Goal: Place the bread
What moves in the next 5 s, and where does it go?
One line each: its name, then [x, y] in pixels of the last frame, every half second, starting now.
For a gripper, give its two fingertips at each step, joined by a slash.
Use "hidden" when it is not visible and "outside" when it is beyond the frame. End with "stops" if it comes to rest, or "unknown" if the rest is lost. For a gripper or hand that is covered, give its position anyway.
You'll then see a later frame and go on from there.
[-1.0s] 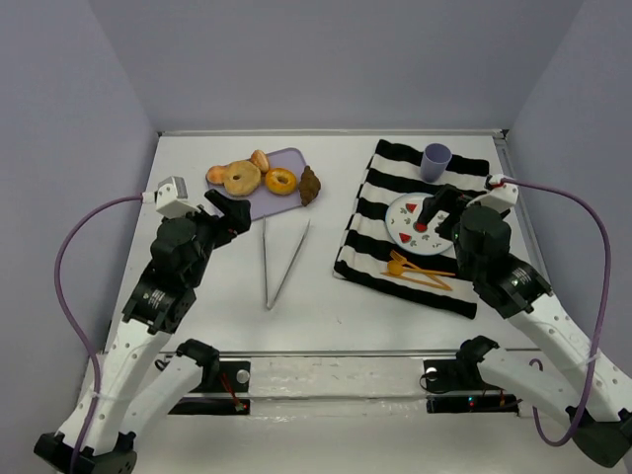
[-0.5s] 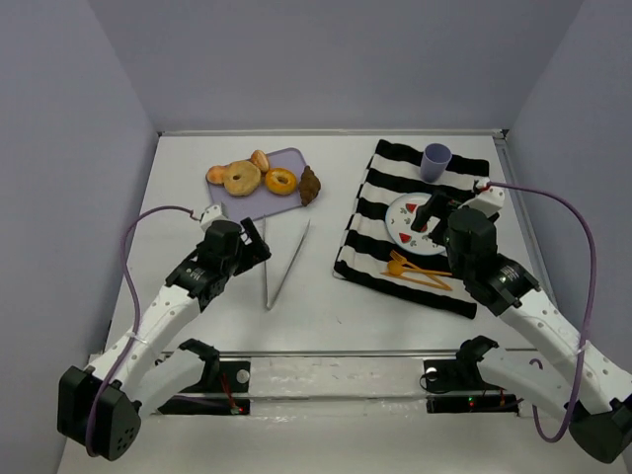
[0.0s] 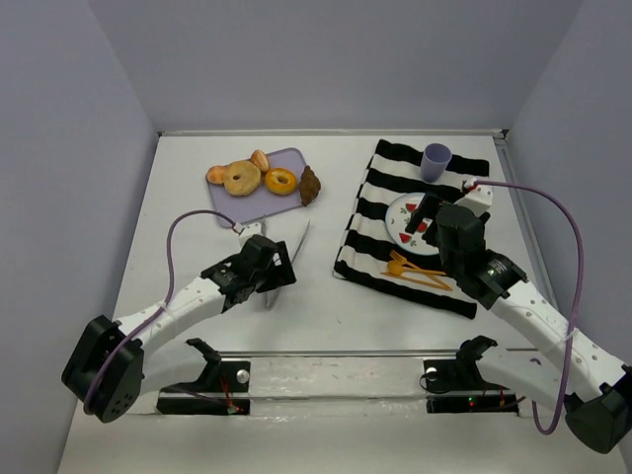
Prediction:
brown croissant: [309, 186] [309, 186] [309, 186] [309, 186] [309, 186] hidden hidden hidden hidden [411, 206] [424, 229]
metal tongs: [279, 263] [282, 263] [285, 264] [288, 238] [302, 208] [309, 194] [310, 195] [311, 196] hidden [388, 223] [398, 224]
robot's left gripper: [262, 281]/[292, 273] [266, 273]/[297, 270] [280, 267]/[292, 266] [281, 243]/[293, 241] [291, 213]/[311, 213] [295, 202]/[314, 204] [297, 203]/[316, 206] [299, 205]/[310, 207] [337, 194]/[350, 198] [386, 237]/[396, 244] [391, 224]/[409, 235]
robot's right gripper: [414, 211]/[450, 222] [414, 210]/[450, 221] [417, 210]/[453, 221] [420, 209]/[456, 220] [422, 212]/[457, 223] [423, 211]/[458, 223] [424, 212]/[460, 224] [428, 210]/[463, 224] [435, 211]/[469, 226] [448, 214]/[481, 230] [450, 214]/[482, 230]

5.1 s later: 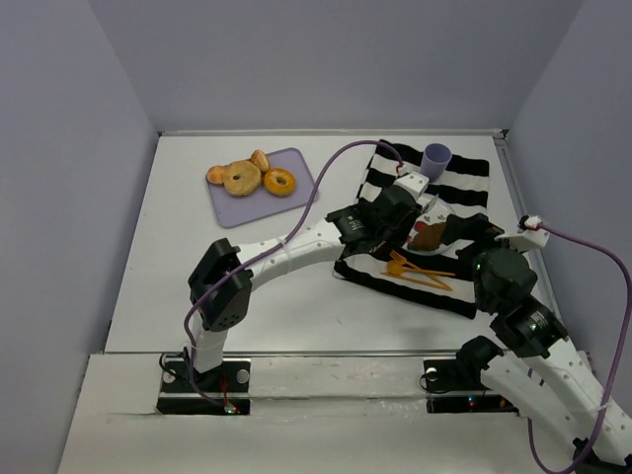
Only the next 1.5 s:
metal tongs: [401, 224] [327, 232] [286, 275] [281, 273]
robot's left gripper: [391, 220]/[406, 229] [299, 238]/[320, 242] [267, 276]/[299, 276] [254, 229]/[288, 220]
robot's right gripper: [450, 214]/[483, 231] [443, 216]/[476, 232] [438, 217]/[472, 232] [427, 218]/[462, 230]

